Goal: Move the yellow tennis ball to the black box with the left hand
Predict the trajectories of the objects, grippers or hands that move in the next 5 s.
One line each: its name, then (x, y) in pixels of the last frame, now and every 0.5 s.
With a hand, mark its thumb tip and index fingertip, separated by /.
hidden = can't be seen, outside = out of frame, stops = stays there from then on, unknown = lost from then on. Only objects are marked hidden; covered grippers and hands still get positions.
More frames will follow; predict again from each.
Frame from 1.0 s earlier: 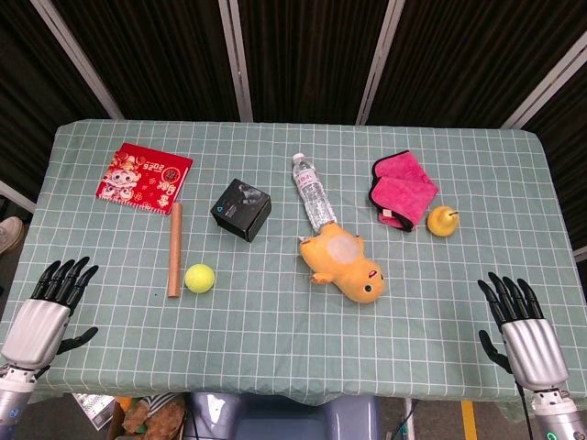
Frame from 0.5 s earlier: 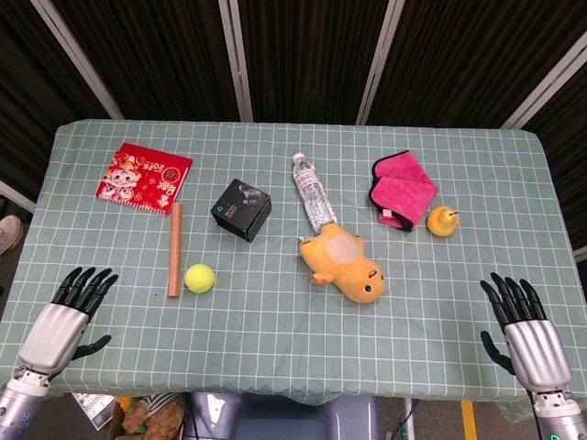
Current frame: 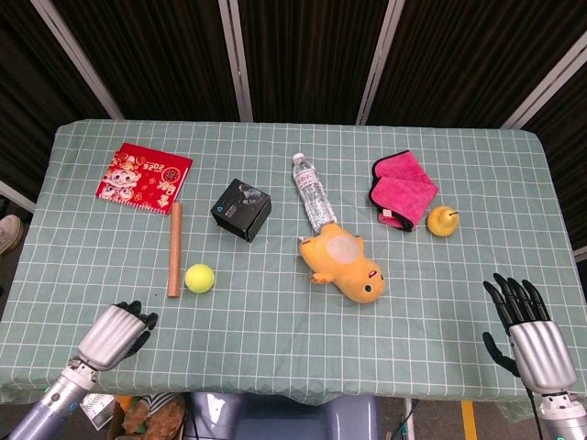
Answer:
yellow tennis ball: (199, 278) (199, 278) (199, 278) (200, 277) (207, 271) (215, 262) (219, 247) (224, 238) (228, 233) (232, 225) (235, 218)
left robot hand: (149, 333)/(151, 326) (202, 336)/(207, 329) (197, 334)/(201, 324) (195, 322)/(199, 311) (201, 309)/(205, 298) (208, 298)/(212, 287) (213, 291)/(221, 271) (215, 283)/(226, 258) (213, 272)/(223, 248) (215, 265)/(228, 238) (217, 259)/(232, 226)
right robot hand: (486, 334)/(485, 282) (493, 333)/(493, 280) (498, 331)/(501, 278) (499, 330)/(502, 278) (497, 329)/(500, 276) (496, 330)/(498, 277) (495, 332)/(496, 279) (499, 331)/(501, 278) (499, 330)/(502, 278) (495, 333)/(497, 280) (493, 335)/(496, 282)

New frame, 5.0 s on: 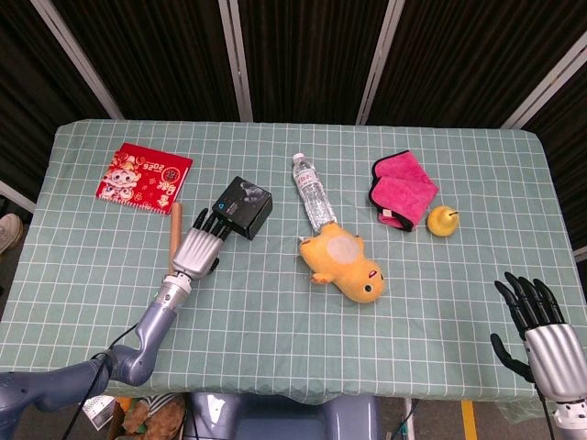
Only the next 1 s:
left robot hand: (217, 259)/(232, 226) (201, 300)/(226, 252) (112, 353)/(121, 293)

